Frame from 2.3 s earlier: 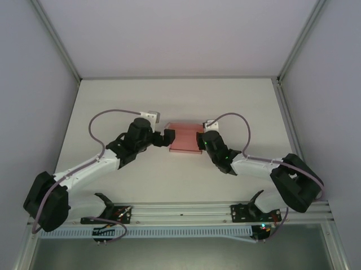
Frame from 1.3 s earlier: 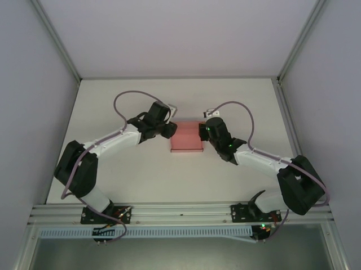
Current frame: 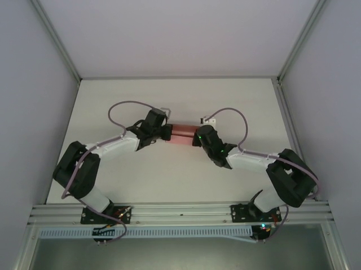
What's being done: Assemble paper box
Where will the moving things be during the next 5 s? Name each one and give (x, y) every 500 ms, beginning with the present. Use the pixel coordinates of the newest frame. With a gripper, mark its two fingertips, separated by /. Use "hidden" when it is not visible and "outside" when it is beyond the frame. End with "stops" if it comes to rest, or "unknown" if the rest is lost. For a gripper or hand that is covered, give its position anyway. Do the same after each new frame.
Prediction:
pink paper box: (183, 134) (181, 149) (178, 153) (177, 156) (178, 158) (179, 159) (180, 160) (178, 160) (178, 160) (176, 156) (182, 151)
robot's left gripper: (171, 128)/(171, 128) (162, 142)/(174, 145) (154, 141)/(173, 143) (149, 139)/(166, 134) (158, 155)/(169, 151) (162, 156)/(169, 155) (165, 152)/(168, 152) (163, 152)/(165, 151) (162, 153)/(163, 152) (161, 150)/(163, 148) (159, 123)/(173, 129)
robot's right gripper: (197, 130)/(197, 130) (196, 141)/(196, 141) (194, 145)/(194, 145) (194, 147)/(194, 147) (192, 155)/(196, 153) (195, 166)/(208, 162) (202, 154)/(219, 154) (192, 154)/(209, 159) (184, 158)/(195, 163) (184, 153)/(189, 156) (196, 146)/(200, 151)

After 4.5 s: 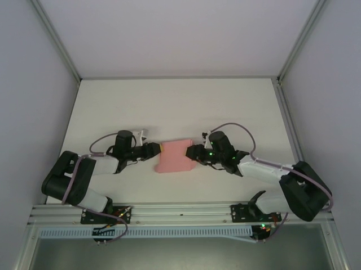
pink paper box: (175, 156) (182, 151) (189, 146) (190, 146) (190, 143) (184, 145) stops
robot's left gripper: (161, 150)/(164, 148) (161, 122)/(175, 130) (178, 139)/(185, 160) (178, 139)/(182, 153) (178, 140)/(179, 148) (172, 141)/(174, 148) (173, 144)/(174, 151) (172, 143)/(174, 150) (173, 140)/(175, 146) stops
robot's right gripper: (185, 153)/(190, 155) (196, 146)/(200, 151) (198, 141)/(201, 148) (199, 142)/(202, 150) (205, 125)/(216, 140) (206, 130)/(217, 118) (202, 142)/(210, 126) (197, 135)/(199, 132) stops

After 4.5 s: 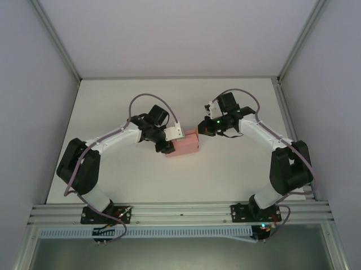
pink paper box: (183, 143) (182, 144) (182, 145) (182, 146) (181, 145) (181, 144) (180, 144) (179, 144) (178, 143) (177, 142) (176, 141)
robot's left gripper: (174, 141)/(175, 148) (174, 141)/(176, 148) (174, 142)/(176, 149) (174, 141)/(175, 148) (175, 140)/(177, 147) (174, 133)/(179, 148) (157, 132)/(166, 140) (160, 138)/(161, 139) (163, 134)/(163, 134) stops
robot's right gripper: (196, 132)/(196, 132) (196, 132)/(196, 132) (197, 139)/(197, 139) (192, 143)/(197, 139) (196, 139)/(199, 138) (197, 139)/(197, 139) (196, 139)/(196, 139) stops

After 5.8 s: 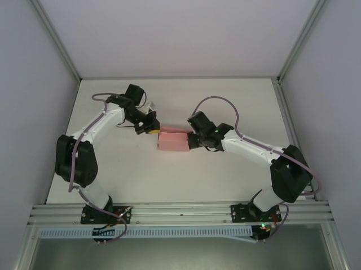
pink paper box: (174, 139) (175, 141) (176, 143) (177, 143) (178, 143) (178, 143) (178, 143) (177, 143) (175, 144) (179, 141) (184, 138)
robot's left gripper: (160, 130)/(160, 130) (159, 134)/(159, 134) (160, 139)/(160, 139) (161, 139)/(161, 139) (157, 141)/(164, 143) (149, 134)/(164, 134) (159, 141)/(163, 141) (158, 141)/(164, 140) (135, 114)/(154, 112) (112, 119)/(132, 113) (109, 119)/(130, 113)
robot's right gripper: (191, 139)/(191, 139) (190, 139)/(190, 139) (189, 141)/(194, 139) (191, 131)/(202, 130) (192, 135)/(199, 135) (192, 135)/(198, 135) (191, 137)/(196, 136) (189, 137)/(196, 135) (174, 140)/(185, 125) (175, 149)/(176, 136) (182, 136)/(182, 129)

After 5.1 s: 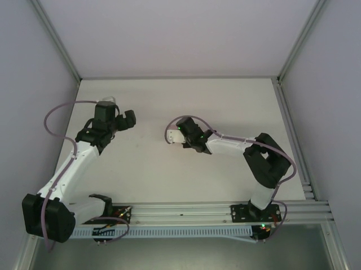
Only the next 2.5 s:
robot's left gripper: (108, 119)/(129, 113) (106, 120)/(127, 114) (100, 115)/(122, 111) (92, 128)/(113, 124) (96, 128)/(116, 125) (97, 125)/(117, 123)
robot's right gripper: (184, 135)/(184, 128) (187, 145)/(187, 130) (188, 142)/(195, 121) (238, 130)/(258, 130) (240, 119)/(261, 120) (242, 121)/(261, 123)

